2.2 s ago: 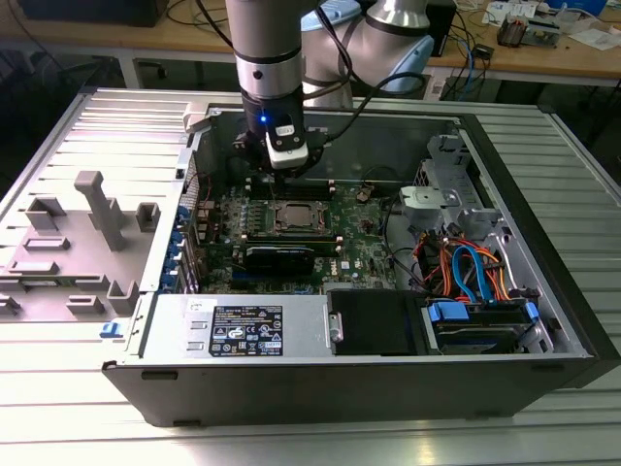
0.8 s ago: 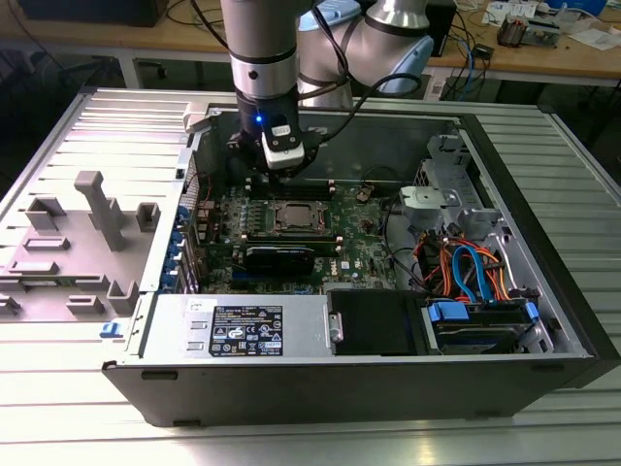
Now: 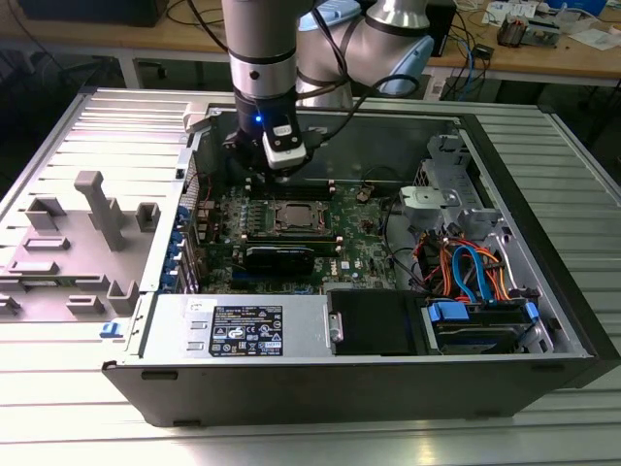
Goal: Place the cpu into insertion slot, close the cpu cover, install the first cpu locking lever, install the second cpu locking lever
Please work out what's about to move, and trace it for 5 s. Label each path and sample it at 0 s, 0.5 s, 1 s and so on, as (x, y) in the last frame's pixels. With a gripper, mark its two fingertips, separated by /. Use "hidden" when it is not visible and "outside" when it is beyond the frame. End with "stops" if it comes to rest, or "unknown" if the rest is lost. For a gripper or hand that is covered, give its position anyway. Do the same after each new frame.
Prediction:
gripper: (272, 191)/(272, 191) (269, 190)/(268, 190) (260, 190)/(260, 190) (253, 189)/(253, 189) (252, 188)/(252, 188) (252, 187)/(251, 187) (252, 181)/(252, 181) (258, 178)/(257, 178) (259, 177)/(258, 177) (263, 178)/(263, 178) (271, 178)/(270, 178)

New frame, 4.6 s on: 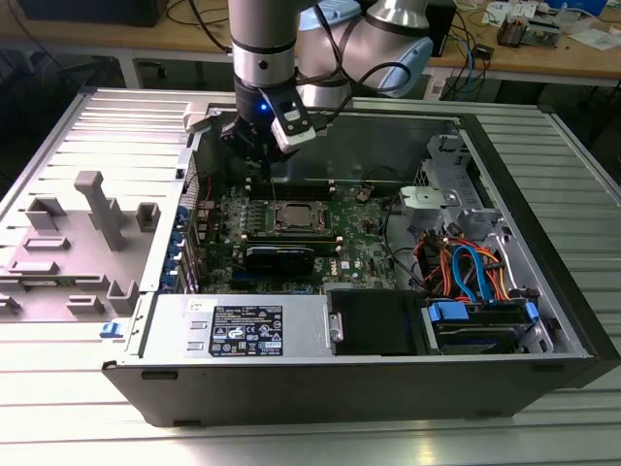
metal cpu locking lever: (274, 191) (279, 192) (283, 192) (284, 192) (284, 192) (285, 192) (286, 192) (287, 193) stops
gripper: (265, 178)/(264, 178) (272, 178)/(272, 178) (278, 179)/(278, 179) (284, 181)/(283, 181) (286, 182)/(285, 182) (287, 183)/(286, 183) (288, 185)/(288, 185) (291, 187)/(290, 187) (292, 188)/(292, 188) (294, 190)/(293, 190) (296, 192)/(295, 192)

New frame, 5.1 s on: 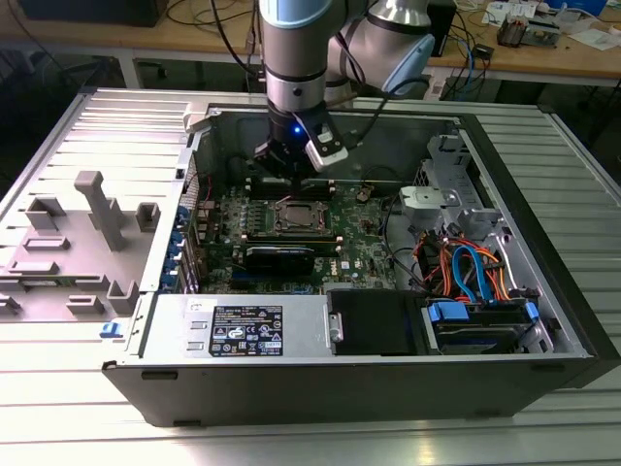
gripper: (296, 193)/(296, 193) (297, 193)/(297, 193) (297, 192)/(297, 192) (294, 191)/(293, 191) (287, 190)/(287, 190) (284, 188)/(284, 188) (283, 185)/(283, 185) (284, 184)/(284, 184) (288, 184)/(287, 184) (294, 186)/(294, 186) (300, 188)/(300, 188)

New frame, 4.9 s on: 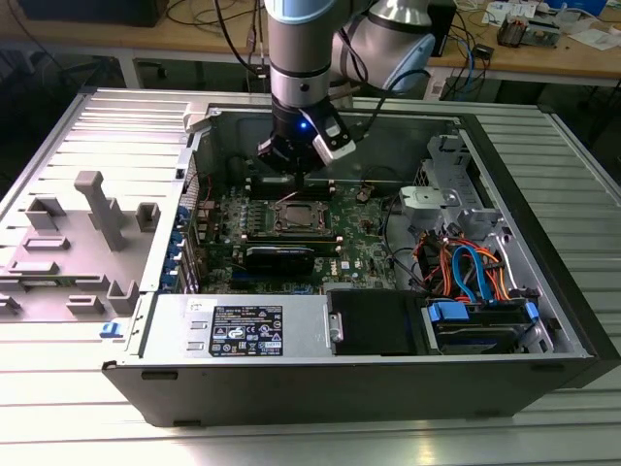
gripper: (299, 188)/(299, 188) (302, 189)/(301, 189) (305, 189)/(305, 189) (307, 190)/(306, 190) (307, 191)/(307, 191) (308, 193)/(308, 193) stops

